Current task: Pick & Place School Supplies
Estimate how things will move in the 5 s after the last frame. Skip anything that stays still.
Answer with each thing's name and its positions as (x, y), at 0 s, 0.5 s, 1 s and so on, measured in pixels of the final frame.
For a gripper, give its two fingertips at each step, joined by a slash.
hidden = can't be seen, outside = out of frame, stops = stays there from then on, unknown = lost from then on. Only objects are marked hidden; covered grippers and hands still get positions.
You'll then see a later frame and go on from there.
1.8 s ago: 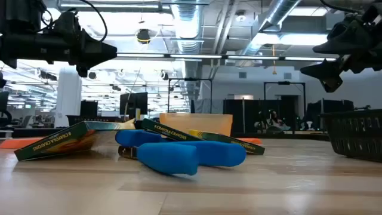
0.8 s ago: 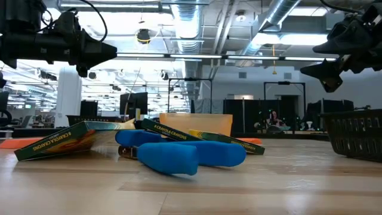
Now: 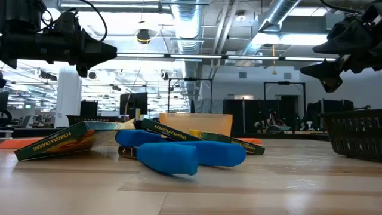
robot's left gripper: (118, 56)/(118, 52) (118, 56)/(118, 52) (118, 54)/(118, 50) (117, 39)/(116, 32) outside (150, 28)/(147, 19) (139, 83)/(135, 75) (125, 111)/(120, 103) (127, 128)/(118, 116) (123, 130)/(115, 117) (116, 145)/(107, 133)
robot's right gripper: (311, 54)/(300, 72) (311, 54)/(300, 72) (311, 54)/(300, 72) outside outside outside outside outside outside outside outside

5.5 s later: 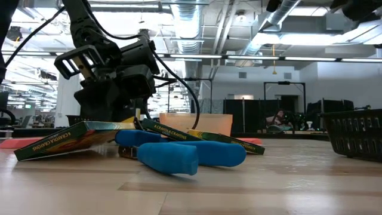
yellow and green crayon box: (76, 137) (107, 127) (149, 108) (176, 73) (195, 82) (203, 115) (202, 135) stops
robot's left gripper: (110, 141)/(106, 136) (124, 115)/(124, 114) (146, 94)/(146, 94) (169, 39)/(169, 39) (189, 81)/(189, 81) (190, 95)/(191, 94) (189, 50)/(189, 40) (183, 81)/(184, 69) (181, 112)/(183, 100) (183, 124)/(187, 113) (187, 125)/(193, 113)

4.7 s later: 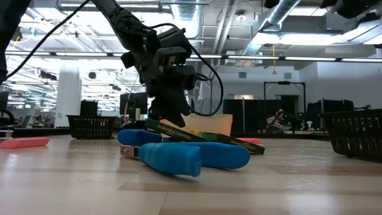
yellow and green crayon box: (226, 142) (226, 142) (227, 142) (230, 142) (231, 142) (231, 142) (231, 135) (229, 99) (227, 63) hidden hidden
robot's left gripper: (184, 125)/(189, 115) (189, 129)/(196, 114) (188, 141)/(195, 127) (191, 137)/(198, 124) (197, 133)/(204, 119) (196, 143)/(204, 128) (200, 136)/(201, 135) (212, 98)/(212, 98) (210, 43)/(210, 43) (186, 82)/(186, 82) (186, 91)/(188, 85)

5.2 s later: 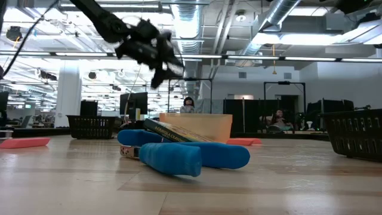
robot's left gripper: (185, 73)/(188, 64) (173, 35)/(172, 23) (153, 84)/(157, 68) (147, 87)/(152, 71) (156, 80)/(160, 65) (155, 80)/(161, 66) (165, 103)/(177, 86) (165, 115)/(179, 97) (159, 132)/(174, 114) (161, 136)/(177, 119) (169, 145)/(185, 127)

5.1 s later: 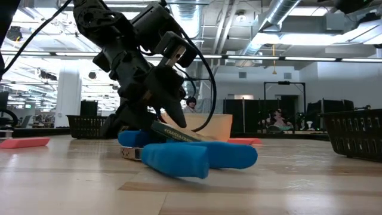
yellow and green crayon box: (186, 136) (205, 93) (210, 67) (199, 77) (192, 103) (190, 119) (190, 119) (190, 119) (190, 119) (190, 129) (190, 133)
robot's left gripper: (170, 144)/(183, 130) (198, 103)/(200, 101) (209, 49)/(210, 47) (187, 78)/(188, 77) (186, 91)/(190, 85) (193, 53)/(195, 43) (173, 85)/(176, 81) (174, 90)/(174, 90) (171, 113)/(171, 113) (171, 112)/(171, 112) (193, 75)/(193, 75)

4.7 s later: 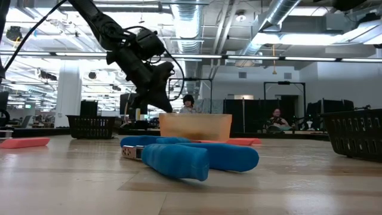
robot's left gripper: (172, 111)/(172, 111) (196, 43)/(196, 43) outside outside outside outside outside outside outside stops

